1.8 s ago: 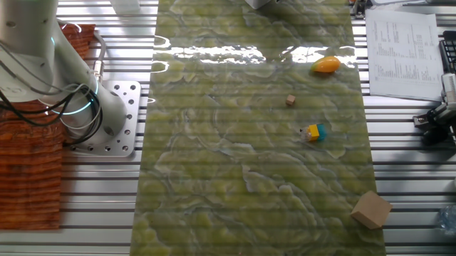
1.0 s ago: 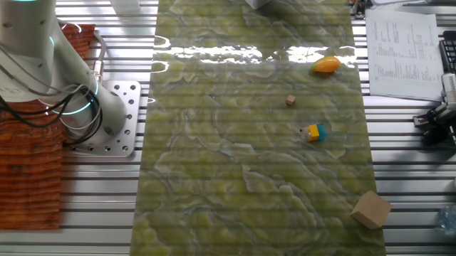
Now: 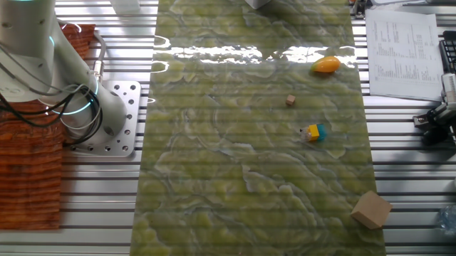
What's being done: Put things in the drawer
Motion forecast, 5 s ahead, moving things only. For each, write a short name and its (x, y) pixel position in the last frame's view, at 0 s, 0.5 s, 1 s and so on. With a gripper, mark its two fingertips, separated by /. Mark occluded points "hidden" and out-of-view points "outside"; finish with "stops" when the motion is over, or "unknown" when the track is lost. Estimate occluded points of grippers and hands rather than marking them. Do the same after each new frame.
gripper: outside (313, 2)/(313, 2) (307, 0)/(307, 0) outside outside outside outside stops

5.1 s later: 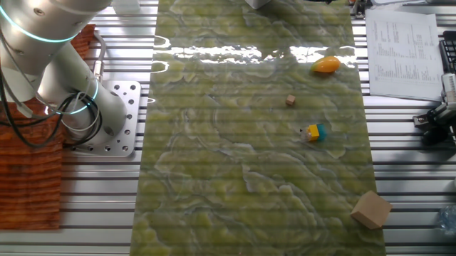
gripper: outside outside outside outside outside outside outside outside (312, 7)/(312, 7) (312, 21)/(312, 21) (313, 23)/(313, 23)

